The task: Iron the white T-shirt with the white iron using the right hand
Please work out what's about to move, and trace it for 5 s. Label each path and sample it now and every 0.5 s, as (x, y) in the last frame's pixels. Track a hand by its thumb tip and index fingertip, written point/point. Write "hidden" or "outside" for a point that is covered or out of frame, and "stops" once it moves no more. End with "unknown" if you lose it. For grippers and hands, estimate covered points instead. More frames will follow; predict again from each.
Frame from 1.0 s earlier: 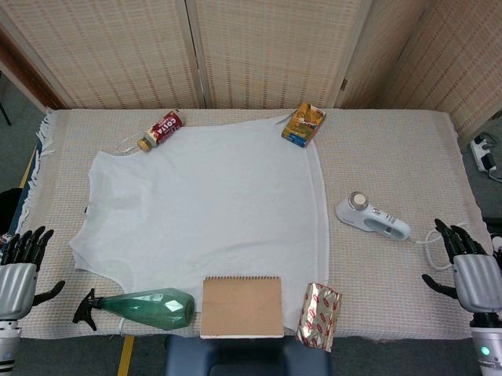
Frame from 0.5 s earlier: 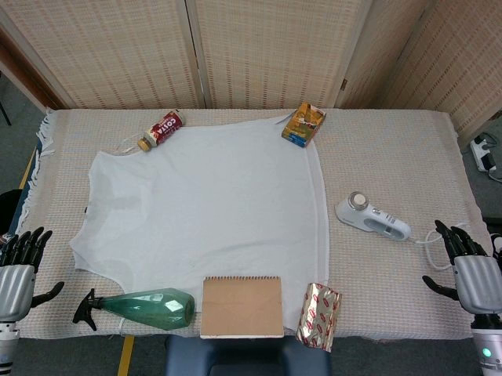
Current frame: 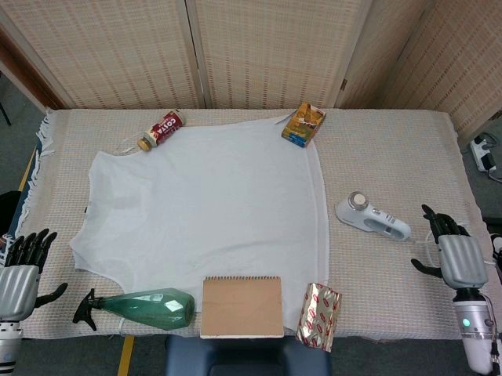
white handheld iron: (371, 217) (371, 217) (371, 217) (369, 218) (360, 222) (322, 213) (288, 206) (267, 217) (265, 230) (294, 227) (303, 213)
left robot hand: (67, 284)/(56, 233) (71, 285)/(64, 234) (73, 286)/(66, 235) (73, 286)/(66, 236) (86, 280)/(83, 230) (131, 253)/(140, 211) (181, 251)/(194, 225) (191, 253)/(200, 229) stops
right robot hand: (412, 260)/(423, 205) (401, 245)/(406, 208) (383, 233)/(387, 204) (372, 230)/(375, 209) (365, 230)/(366, 214) (334, 219)/(333, 201) (299, 210)/(296, 193) (274, 220)/(271, 204) (272, 233)/(267, 217) (302, 229)/(297, 213) (309, 216)/(306, 199)

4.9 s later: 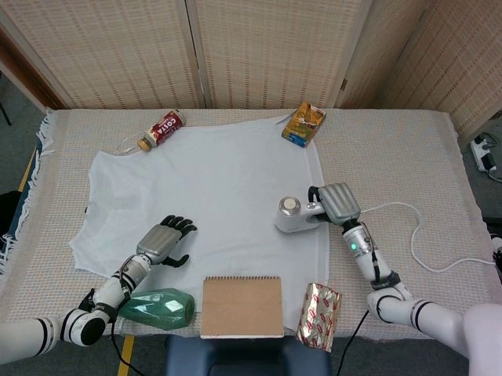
white handheld iron: (307, 214) (284, 211) (275, 213) (287, 223) (309, 235) (292, 213) (272, 209) (288, 204) (323, 199) (355, 203) (368, 209)
left robot hand: (188, 255)/(197, 229) (189, 256)/(198, 229) (190, 257)/(199, 230) (191, 258)/(201, 230) (194, 259)/(203, 231) (194, 257)/(203, 229) (191, 257)/(201, 229) (191, 258)/(199, 229) (192, 258)/(201, 230) (190, 255)/(198, 222) (165, 247)/(171, 202)
right robot hand: (314, 217)/(311, 199) (291, 214)/(287, 197) (282, 216)/(278, 201) (293, 226)/(290, 211) (316, 237)/(312, 221) (299, 216)/(295, 201) (277, 212)/(274, 196) (292, 208)/(291, 192) (329, 203)/(326, 187) (362, 208)/(362, 191) (373, 220)/(379, 178)

